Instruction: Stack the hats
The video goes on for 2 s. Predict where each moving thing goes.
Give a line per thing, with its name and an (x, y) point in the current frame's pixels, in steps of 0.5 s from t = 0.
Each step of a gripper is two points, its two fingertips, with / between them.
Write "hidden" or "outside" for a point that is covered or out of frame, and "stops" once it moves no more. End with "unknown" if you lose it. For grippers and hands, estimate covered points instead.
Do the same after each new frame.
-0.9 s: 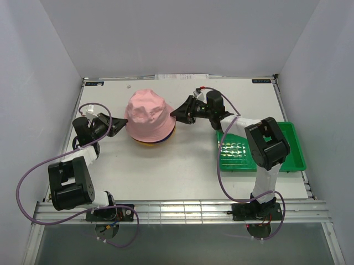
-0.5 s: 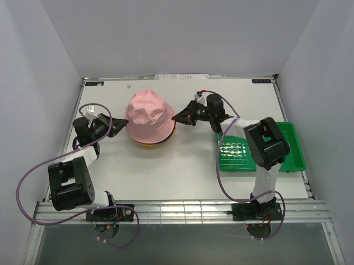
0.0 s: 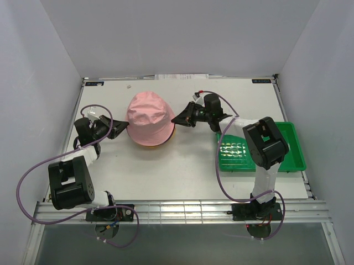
robot's left gripper: (127, 124)/(127, 123) (126, 123)/(127, 122) (123, 123)/(126, 117) (118, 117)/(123, 110) (118, 123)/(125, 118)
robot's right gripper: (173, 121)/(173, 121) (172, 119)/(173, 120) (171, 114)/(175, 118) (180, 108)/(188, 114) (199, 126)/(212, 126)

